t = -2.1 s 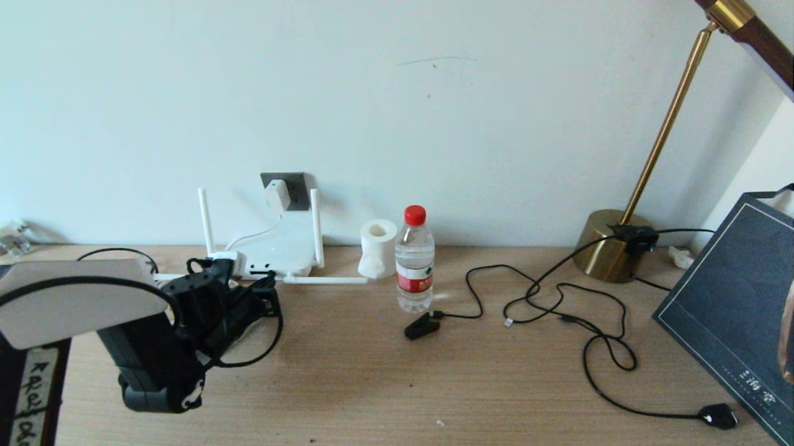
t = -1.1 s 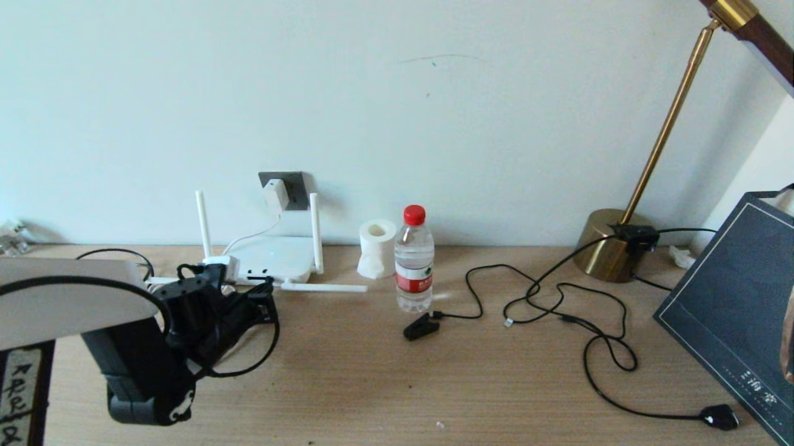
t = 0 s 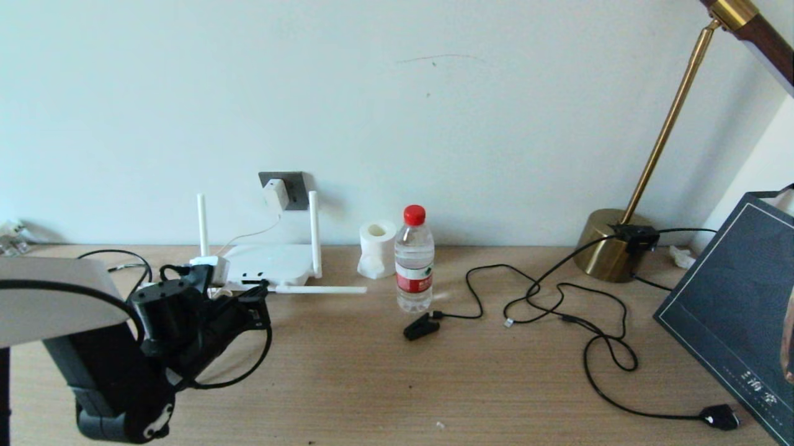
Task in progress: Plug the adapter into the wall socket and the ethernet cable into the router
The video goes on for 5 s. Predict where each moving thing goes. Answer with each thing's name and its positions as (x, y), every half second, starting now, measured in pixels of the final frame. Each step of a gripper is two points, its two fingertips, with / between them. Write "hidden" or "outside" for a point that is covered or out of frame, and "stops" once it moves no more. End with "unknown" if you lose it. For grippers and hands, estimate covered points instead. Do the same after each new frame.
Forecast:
robot's left gripper: (259, 289)/(262, 289) (250, 291)/(279, 291) (246, 298)/(287, 299) (239, 297)/(285, 298) (204, 248)/(241, 251) (123, 331)/(125, 331) outside outside outside outside outside

